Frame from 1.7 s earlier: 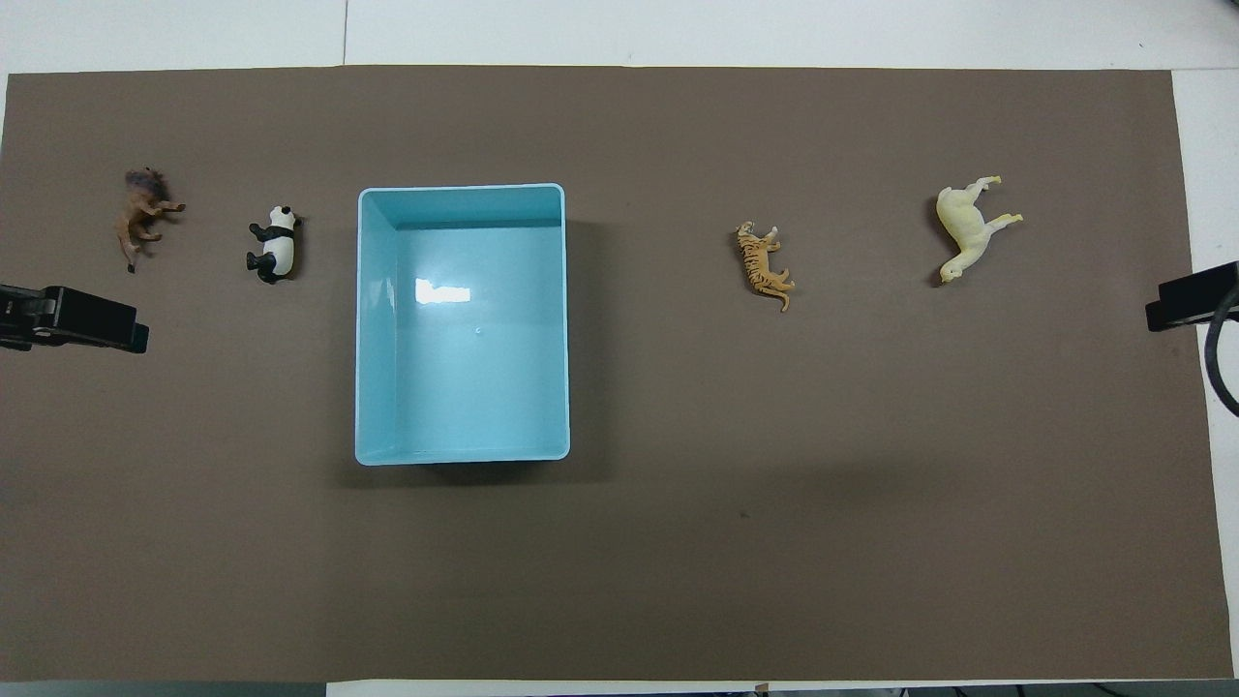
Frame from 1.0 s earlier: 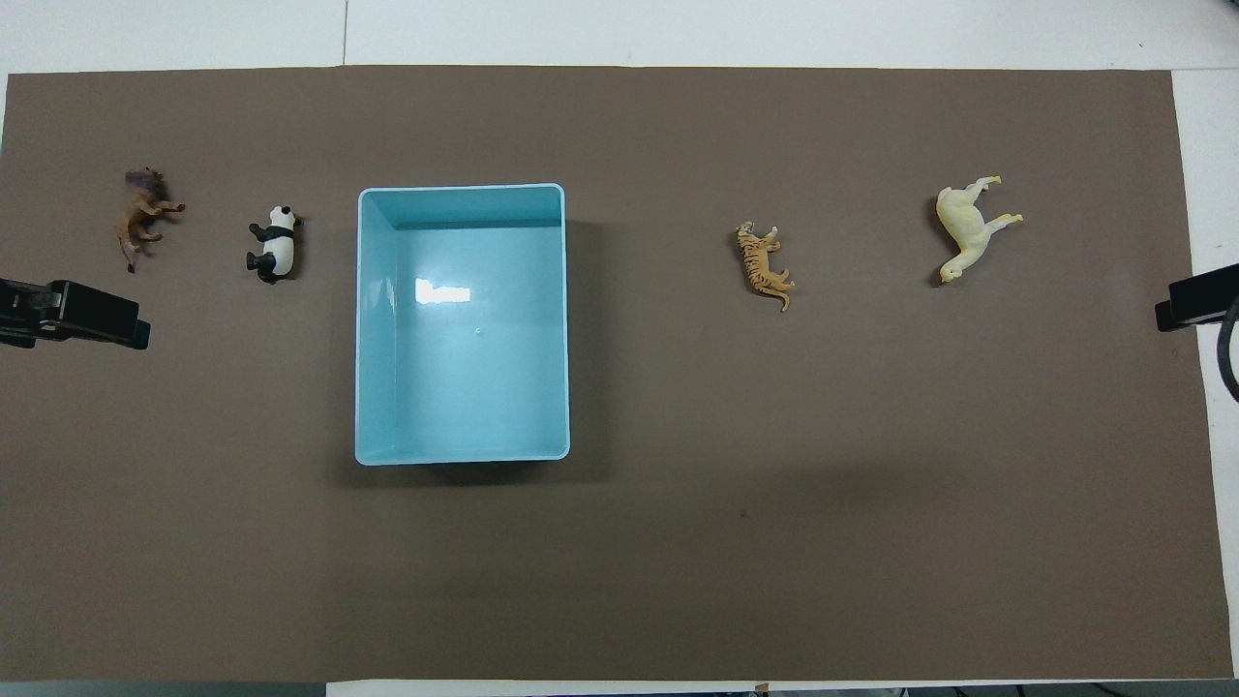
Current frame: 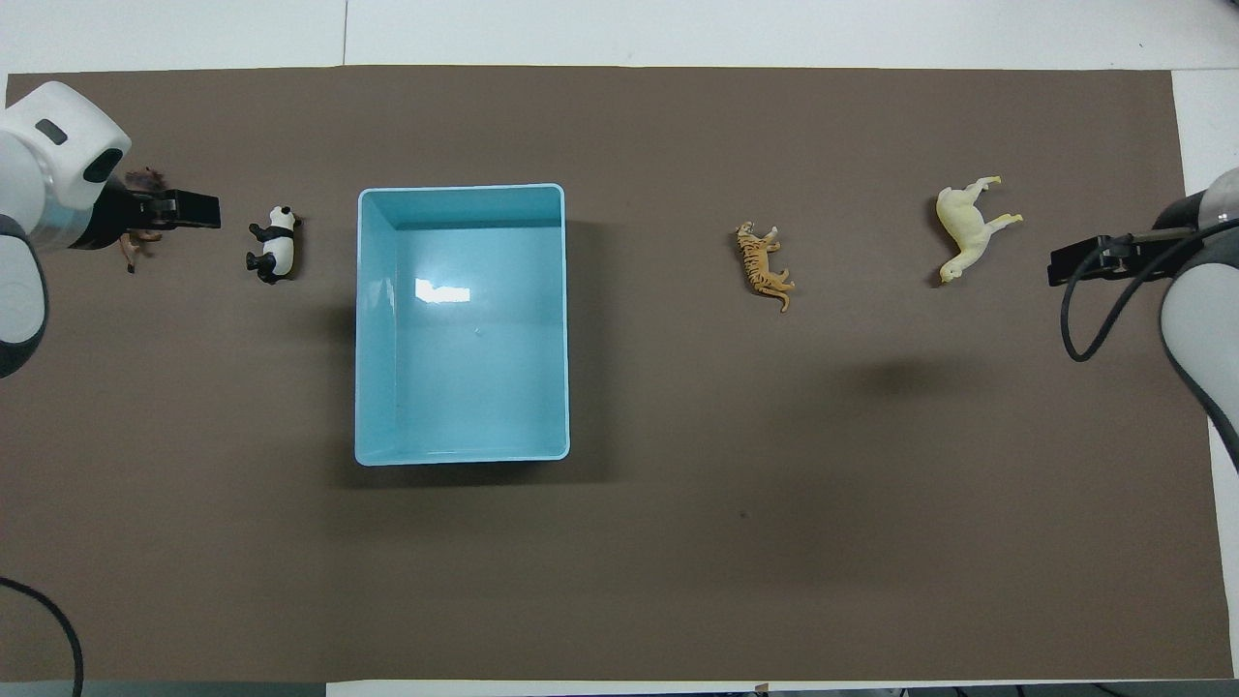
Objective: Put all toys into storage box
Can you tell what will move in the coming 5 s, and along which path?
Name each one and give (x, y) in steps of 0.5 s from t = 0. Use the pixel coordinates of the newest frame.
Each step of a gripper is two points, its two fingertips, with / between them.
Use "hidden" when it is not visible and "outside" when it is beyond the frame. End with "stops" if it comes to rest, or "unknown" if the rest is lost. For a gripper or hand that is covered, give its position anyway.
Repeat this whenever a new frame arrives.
black and white toy panda: (275, 244) (275, 244) (275, 244) (275, 244) (257, 225) (247, 203) (461, 261) (505, 308) (505, 308) hidden hidden
cream toy horse: (970, 227) (970, 227) (970, 227) (970, 227) (970, 227) (970, 226) (968, 215) (985, 190) hidden hidden (482, 383)
robot's left gripper: (209, 216)/(123, 221) (256, 200)/(182, 202) (288, 235)/(219, 236) (299, 253)/(234, 254) (291, 255)/(263, 255) (264, 209)/(231, 211) (472, 260)/(434, 265) (414, 233)/(333, 242) (150, 192)/(65, 184) (162, 145)/(86, 140) (167, 152)/(98, 154)
robot's right gripper: (1148, 272)/(1059, 276) (1051, 230)/(976, 242) (1022, 199)/(956, 224) (1001, 198)/(938, 222) (996, 211)/(934, 234) (980, 217)/(935, 234) (970, 211)/(942, 222) (986, 194)/(954, 204) (696, 273)/(657, 280) (506, 360)/(474, 365) (536, 360)/(461, 351)

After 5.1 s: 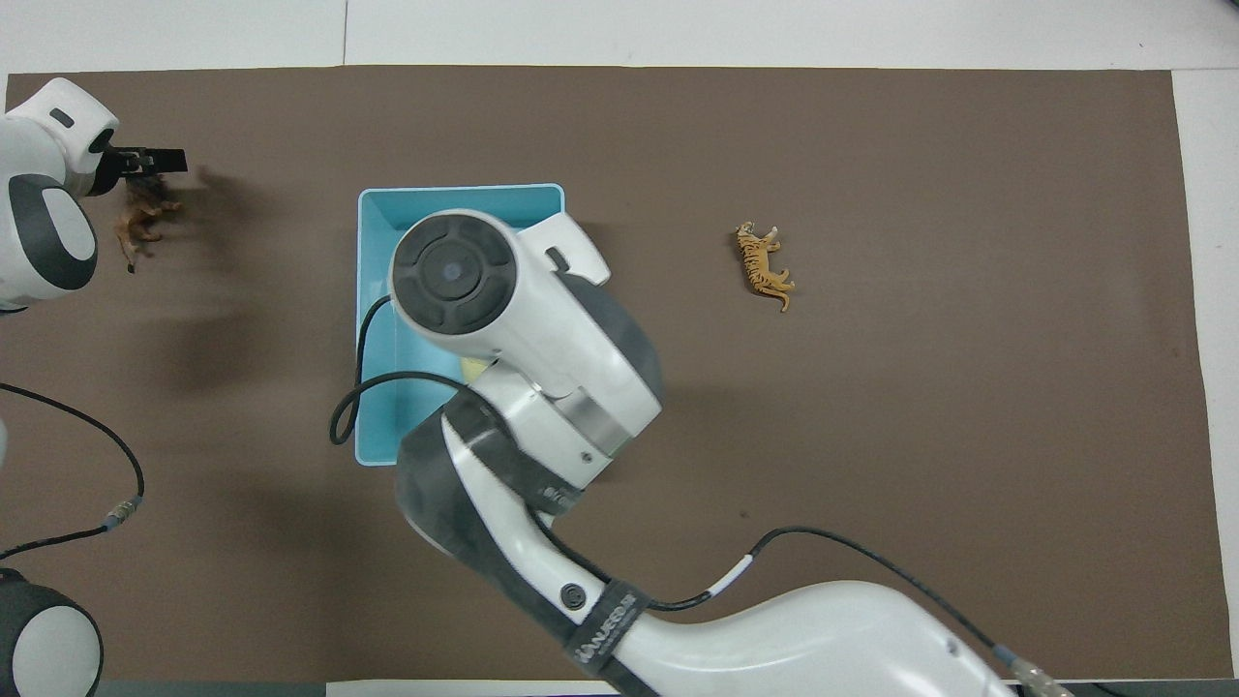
brown toy lion: (145, 215) (145, 215) (135, 213) (168, 185) (289, 211) (432, 264) (480, 250) stops
orange striped toy tiger: (765, 263) hidden (765, 263) (765, 263) (765, 263) (762, 262) hidden hidden hidden (418, 374) (418, 374)
robot's left gripper: (175, 159)/(107, 163) (177, 170)/(123, 175) (157, 171)/(128, 174) (189, 141)/(160, 148) (301, 149)/(269, 163) (425, 255)/(390, 271) (330, 226)/(250, 262) (213, 293)/(111, 313) (159, 308)/(57, 323) (142, 318)/(35, 332) (141, 320)/(36, 331)
robot's right gripper: (570, 323)/(488, 308) (793, 205)/(713, 212) (801, 247)/(733, 258) (800, 262)/(736, 273) (786, 267)/(743, 274) (784, 267)/(746, 273) (755, 253)/(709, 259) (519, 363)/(469, 368) (509, 367)/(435, 364) (678, 219)/(584, 207) (1008, 133)/(910, 142)

